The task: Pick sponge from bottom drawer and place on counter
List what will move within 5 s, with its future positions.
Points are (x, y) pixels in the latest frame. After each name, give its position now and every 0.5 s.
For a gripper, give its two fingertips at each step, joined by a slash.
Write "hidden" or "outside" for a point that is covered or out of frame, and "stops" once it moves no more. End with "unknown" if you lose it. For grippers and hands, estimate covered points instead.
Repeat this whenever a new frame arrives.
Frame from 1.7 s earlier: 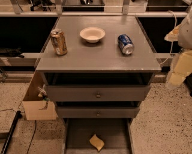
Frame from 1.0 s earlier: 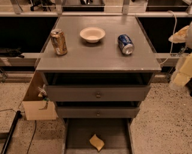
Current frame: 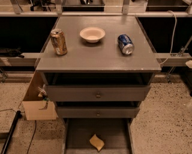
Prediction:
robot gripper: (187, 106)/(186, 63) (183, 108)/(183, 65) (167, 115)/(167, 75) (151, 124)/(151, 87) (147, 131)/(146, 95) (124, 128)/(128, 98) (102, 125)/(109, 100) (102, 126)/(109, 101) (103, 130)/(111, 107) (103, 134)/(112, 112) (102, 137)/(111, 116)

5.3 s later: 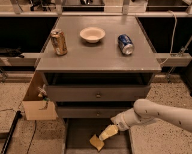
robot gripper: (100, 139)/(111, 119) (98, 144)/(110, 124) (95, 150)/(110, 130) (94, 153)/(111, 135) (98, 153)/(114, 140) (99, 153)/(116, 143) (94, 153)/(113, 140) (93, 153)/(114, 138) (93, 149)/(113, 136) (94, 146)/(112, 134) (94, 145)/(112, 134)

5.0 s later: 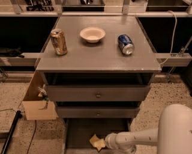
yellow sponge: (97, 143) (97, 143) (97, 143) (97, 143) (97, 143) (96, 141) (96, 141) (97, 140) (98, 140) (99, 140) (101, 140)
robot gripper: (94, 145)/(112, 134) (92, 148)/(109, 138) (89, 151)/(106, 140) (86, 151)/(103, 140) (84, 150)/(101, 139) (85, 148)/(101, 139) (88, 147)/(100, 139) (91, 145)/(100, 139) (94, 143)/(99, 140) (95, 142)/(101, 139) (97, 142)/(103, 139)

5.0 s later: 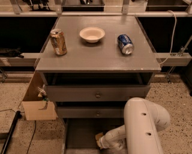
yellow sponge: (101, 140) (112, 138) (120, 138) (119, 137) (118, 137) (122, 135) (124, 135) (126, 134) (125, 139) (125, 139) (125, 131)
robot gripper: (97, 142)/(103, 139) (108, 139)/(114, 136) (116, 138)/(122, 136) (116, 138)/(121, 136) (114, 138)/(120, 135) (117, 136)/(124, 134) (119, 136)/(127, 133) (120, 135)/(130, 129) (117, 142)/(130, 134) (117, 141)/(130, 133) (117, 135)/(132, 126)

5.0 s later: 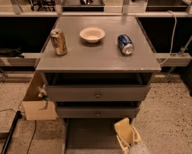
yellow sponge: (125, 131) (126, 123) (126, 123) (129, 113) (132, 103) (134, 94) (133, 88) (132, 72) (131, 62) (130, 55) (130, 41)
robot gripper: (117, 135)/(132, 126) (118, 127)/(134, 116) (118, 127)/(134, 116) (121, 117)/(137, 105) (124, 107)/(140, 94) (125, 98)/(142, 85) (124, 93)/(141, 79) (124, 78)/(140, 62) (124, 69)/(139, 53) (122, 62)/(138, 45) (121, 47)/(138, 32)

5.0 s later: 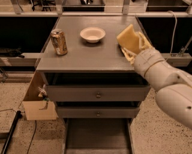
yellow sponge: (130, 41) (131, 31) (127, 32) (120, 36) (115, 40) (113, 38) (111, 39) (111, 41) (110, 43) (108, 49) (104, 56)
robot gripper: (121, 47)/(138, 32) (122, 39)/(139, 24) (118, 40)/(135, 26) (112, 44)/(127, 30) (108, 48)/(121, 33) (107, 46)/(119, 31) (106, 47)/(117, 32) (106, 49)/(116, 34) (106, 51)/(116, 36) (103, 57)/(116, 37) (100, 65)/(123, 30)

